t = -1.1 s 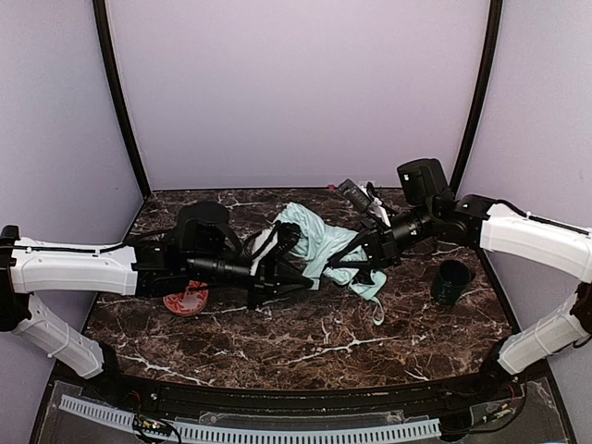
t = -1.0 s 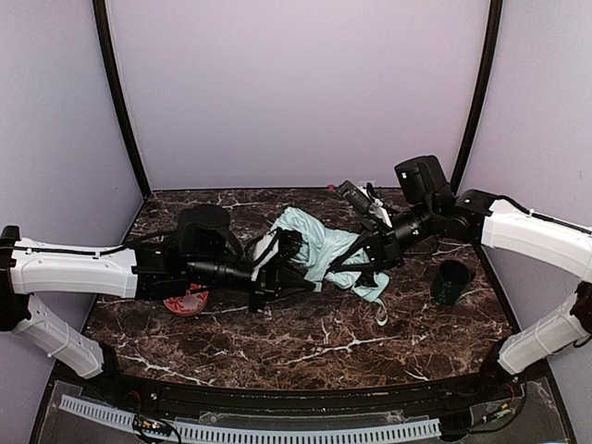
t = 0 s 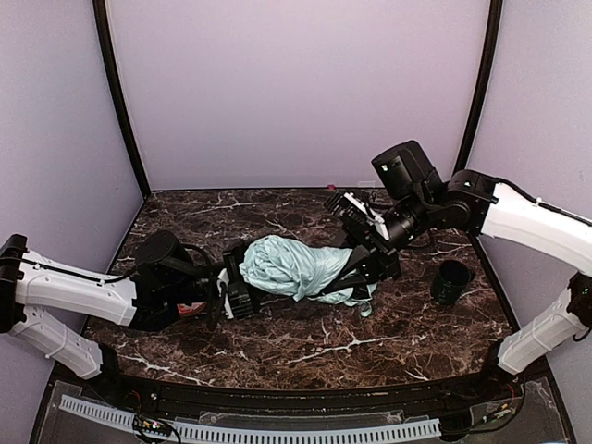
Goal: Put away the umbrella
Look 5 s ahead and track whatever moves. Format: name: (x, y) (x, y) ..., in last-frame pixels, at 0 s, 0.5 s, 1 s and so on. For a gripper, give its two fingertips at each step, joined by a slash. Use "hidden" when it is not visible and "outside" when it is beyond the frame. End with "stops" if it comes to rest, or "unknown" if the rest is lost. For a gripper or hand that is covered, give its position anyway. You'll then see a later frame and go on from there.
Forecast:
mint green folded umbrella: (303, 271) (305, 292) (300, 310) (298, 312) (301, 301) (310, 274) (315, 250) (314, 255) (311, 273) (308, 292) (309, 278)
robot's left gripper: (302, 263)/(302, 263) (305, 288)/(305, 288) (292, 313)/(292, 313) (296, 301)/(300, 320) (273, 261)/(292, 294) (256, 261)/(276, 295) (296, 216)/(313, 252) (306, 221)/(316, 238) (304, 251)/(307, 261) (305, 271)/(308, 282) (298, 288)/(301, 297)
robot's right gripper: (322, 292)/(316, 284) (320, 311)/(314, 304) (309, 329)/(303, 321) (306, 334)/(302, 330) (306, 321)/(302, 316) (319, 285)/(318, 279) (316, 267)/(317, 260) (314, 271)/(315, 264) (309, 301)/(309, 266) (317, 302)/(318, 267) (300, 307)/(300, 298)

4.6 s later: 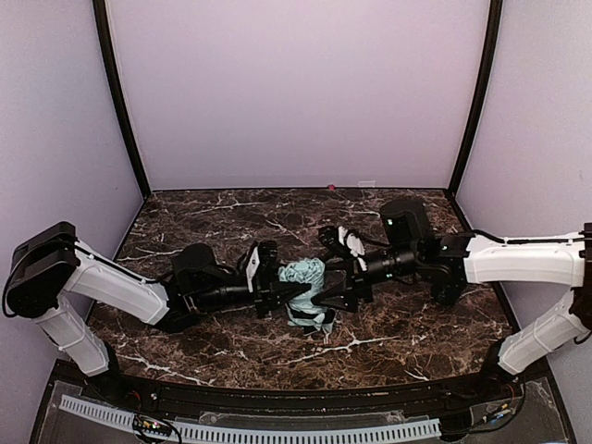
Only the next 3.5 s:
mint green folded umbrella: (307, 294) (309, 276) (310, 257) (312, 247) (309, 291) (312, 297) (318, 303) (324, 306)
robot's left gripper: (306, 273)/(309, 284) (295, 287)/(298, 297) (277, 255)/(293, 289) (241, 212)/(265, 249) (239, 222)/(265, 256) (238, 226)/(264, 260) (244, 234)/(270, 265) (243, 241)/(269, 271)
robot's right gripper: (313, 302)/(314, 270) (298, 308)/(298, 299) (305, 299)/(306, 290) (315, 227)/(317, 219) (306, 296)/(308, 291) (311, 277)/(313, 273) (313, 293)/(317, 293) (325, 271)/(345, 268)

